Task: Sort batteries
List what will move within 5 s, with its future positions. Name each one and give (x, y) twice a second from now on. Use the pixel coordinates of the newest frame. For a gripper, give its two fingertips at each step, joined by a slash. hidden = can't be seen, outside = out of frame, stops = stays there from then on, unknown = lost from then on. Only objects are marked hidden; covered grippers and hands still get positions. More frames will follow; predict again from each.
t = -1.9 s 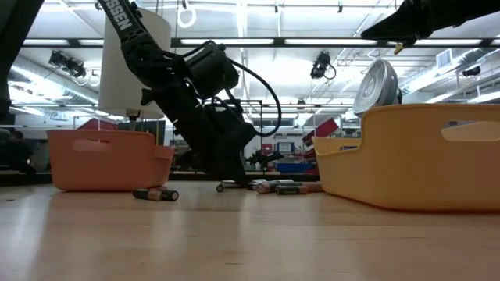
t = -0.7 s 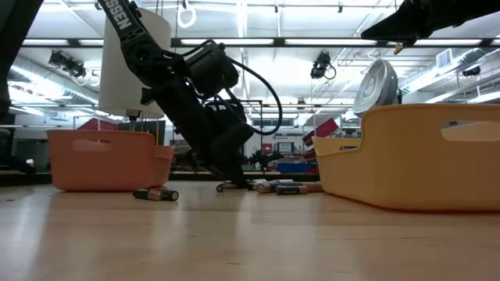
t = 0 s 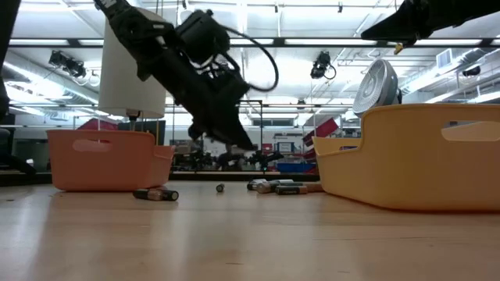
black and copper battery: (243, 149) (221, 102) (175, 90) (153, 96) (154, 104) (155, 108) (136, 123) hidden hidden hidden hidden
robot's left gripper: (247, 149)/(249, 148) (229, 99)/(230, 97) (180, 89)/(179, 88) (156, 101)/(155, 100) (161, 108)/(161, 108) (159, 112)/(159, 111) (139, 125)/(140, 124) (124, 140)/(125, 141) (125, 150)/(127, 150) (136, 149)/(136, 150) (145, 149)/(145, 150)
robot's right gripper: (362, 37)/(362, 37) (362, 37)/(362, 37) (362, 37)/(362, 37) (362, 37)/(362, 37) (358, 34)/(358, 34) (356, 36)/(356, 36) (355, 37)/(355, 38) (354, 32)/(354, 32) stops

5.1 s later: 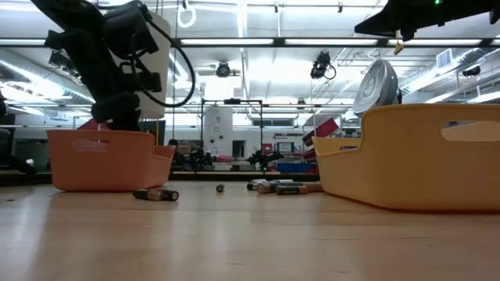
robot's left gripper: (144, 150)/(144, 151) (145, 153)/(145, 154) (144, 154)/(145, 154) (144, 158)/(144, 158) (142, 168)/(142, 169) (146, 169)/(146, 169) (147, 170)/(146, 170) (146, 171)/(146, 172) (150, 170)/(150, 170) stops
robot's right gripper: (354, 30)/(354, 30) (354, 31)/(354, 31) (355, 35)/(355, 35) (355, 31)/(355, 31) (355, 22)/(355, 22) (356, 24)/(356, 24) (355, 30)/(356, 30) (356, 36)/(356, 36) (360, 19)/(360, 19) (354, 27)/(354, 27) (346, 42)/(346, 42)

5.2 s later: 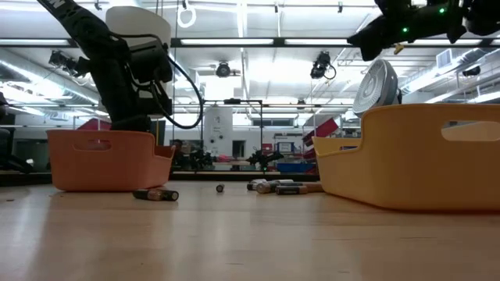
robot's left gripper: (150, 169)/(150, 169) (150, 168)/(150, 169) (149, 167)/(150, 169) (149, 167)/(150, 169) (152, 161)/(153, 163) (167, 127)/(168, 127) (196, 87)/(197, 87) (200, 77)/(200, 76) (199, 78)/(197, 78) (201, 81)/(198, 79) (227, 88)/(228, 88)
robot's right gripper: (347, 40)/(347, 40) (345, 40)/(345, 40) (343, 42)/(343, 42) (343, 41)/(343, 41) (343, 39)/(343, 39) (332, 28)/(332, 28) (321, 25)/(321, 25) (316, 17)/(316, 17) (317, 24)/(317, 24) (323, 23)/(323, 23) (320, 51)/(320, 51)

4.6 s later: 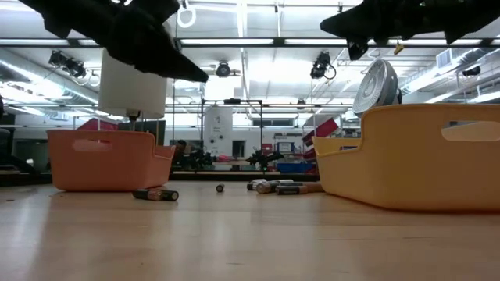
robot's left gripper: (207, 79)/(205, 78) (230, 94)/(232, 94) (244, 118)/(248, 119) (257, 150)/(261, 151) (255, 163)/(260, 164) (256, 163)/(260, 163) (252, 169)/(257, 170) (252, 169)/(257, 170) (254, 167)/(259, 167) (268, 150)/(274, 150) (255, 167)/(261, 168)
robot's right gripper: (321, 26)/(321, 26) (320, 54)/(320, 54) (328, 71)/(328, 71) (334, 66)/(334, 66) stops

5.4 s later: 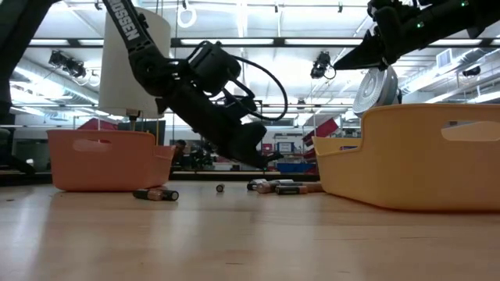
silver battery: (258, 183) (257, 183) (257, 182) (258, 181) (262, 164) (214, 137) (153, 109) (154, 112) (157, 112) (122, 133) hidden
robot's left gripper: (258, 166)/(264, 167) (251, 182)/(257, 184) (252, 184)/(256, 186) (255, 183)/(256, 184) (258, 172)/(260, 172) (245, 116)/(246, 116) (148, 107)/(146, 107) (153, 111)/(152, 111) (154, 110)/(155, 110) (120, 136)/(122, 137) (114, 152)/(117, 153)

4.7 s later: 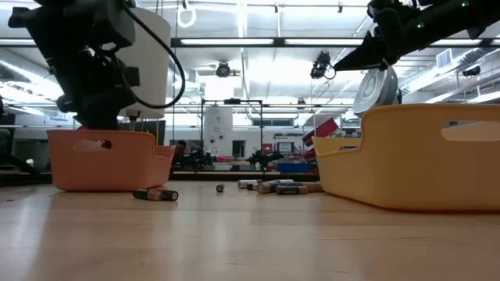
robot's left gripper: (117, 147)/(118, 147) (112, 154)/(115, 155) (111, 154)/(115, 155) (124, 141)/(129, 142) (204, 70)/(207, 69) (244, 107)/(248, 107) (257, 154)/(259, 156) (249, 170)/(251, 172) (242, 176)/(246, 177) (246, 190)/(251, 192) (246, 192)/(248, 194)

